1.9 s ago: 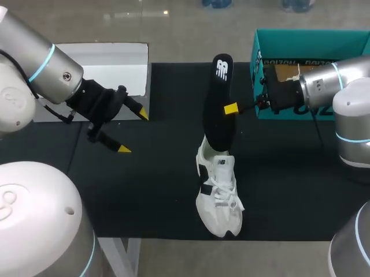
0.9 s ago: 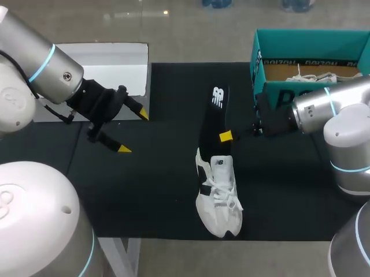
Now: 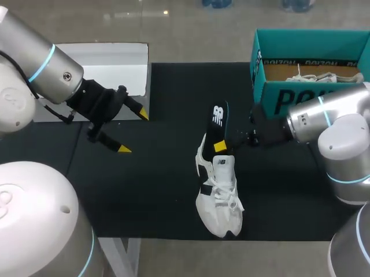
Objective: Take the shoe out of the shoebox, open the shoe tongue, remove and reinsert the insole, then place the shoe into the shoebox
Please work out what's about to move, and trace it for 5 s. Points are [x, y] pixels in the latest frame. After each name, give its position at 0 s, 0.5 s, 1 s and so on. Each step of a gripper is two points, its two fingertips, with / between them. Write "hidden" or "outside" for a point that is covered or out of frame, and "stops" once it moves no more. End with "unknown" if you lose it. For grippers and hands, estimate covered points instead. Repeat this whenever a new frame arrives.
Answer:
black insole: [217, 146] [217, 146] [216, 155] [215, 163] [216, 164] [216, 169] [217, 177] [218, 186] stops
right gripper: [214, 148]/[216, 151] [214, 137]/[218, 144] [213, 147]/[216, 152] [213, 152]/[215, 156] [215, 140]/[219, 146] [215, 141]/[220, 147] [213, 142]/[220, 149] [211, 143]/[221, 151] [214, 132]/[235, 141] [212, 131]/[238, 142] [207, 137]/[229, 143]

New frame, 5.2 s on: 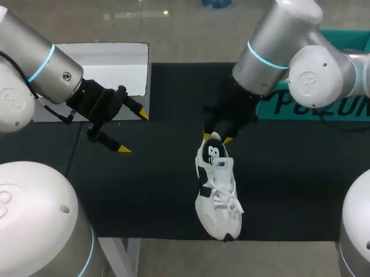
right gripper: [205, 141]/[223, 144] [216, 150]/[218, 150] [213, 157]/[216, 157] [212, 165]/[214, 165] [216, 158]/[218, 158] [216, 164]/[219, 164] [211, 167]/[222, 167] [205, 168]/[225, 168] [199, 164]/[228, 165] [202, 162]/[230, 164] [213, 173]/[225, 174]

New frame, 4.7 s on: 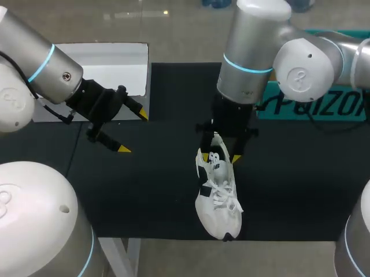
right gripper: [206, 162]/[232, 164] [218, 180]/[221, 181] [215, 165]/[217, 165] [213, 162]/[220, 155] [211, 161]/[223, 147] [209, 161]/[227, 138] [212, 161]/[218, 134] [220, 155]/[218, 128] [221, 150]/[217, 125] [218, 149]/[214, 127] [216, 147]/[214, 130]

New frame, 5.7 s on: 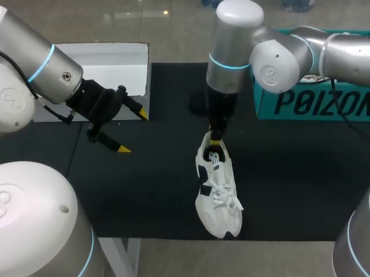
black insole: [219, 189] [223, 187] [231, 175] [240, 147] [247, 127] [262, 114] [297, 93] [344, 66] [349, 43] [343, 29] hidden
white sneaker: [219, 187] [224, 185] [231, 174] [240, 145] [247, 125] [262, 112] [297, 91] [344, 64] [350, 39] [343, 25] [345, 18]
right gripper: [214, 145]/[213, 135] [213, 141]/[212, 134] [218, 128]/[217, 122] [230, 97]/[230, 92] [237, 74]/[238, 69] [253, 62]/[253, 58] [290, 42]/[291, 38] [341, 18]/[342, 15] [349, 0]/[350, 0] outside outside

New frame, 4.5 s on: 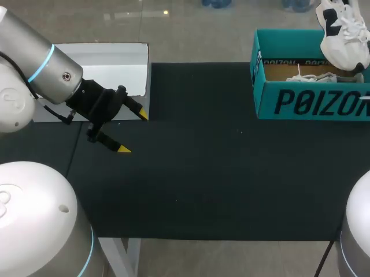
white sneaker: [343, 25] [345, 18] [317, 13] [306, 15] [304, 16] [303, 17] [302, 18] [306, 21] [310, 23] [314, 27] [317, 38]
right gripper: outside outside outside outside outside outside outside outside [353, 9]/[360, 12] [357, 13]/[364, 15] [358, 27]/[365, 29]

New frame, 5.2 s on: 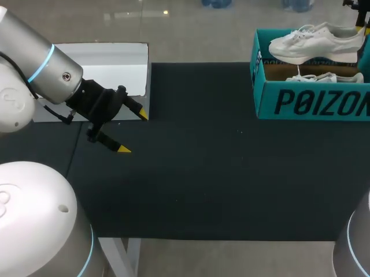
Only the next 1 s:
white sneaker: [319, 44] [317, 56] [314, 66]
right gripper: [358, 33]/[365, 35] [355, 46]/[362, 49] [351, 58]/[358, 61]

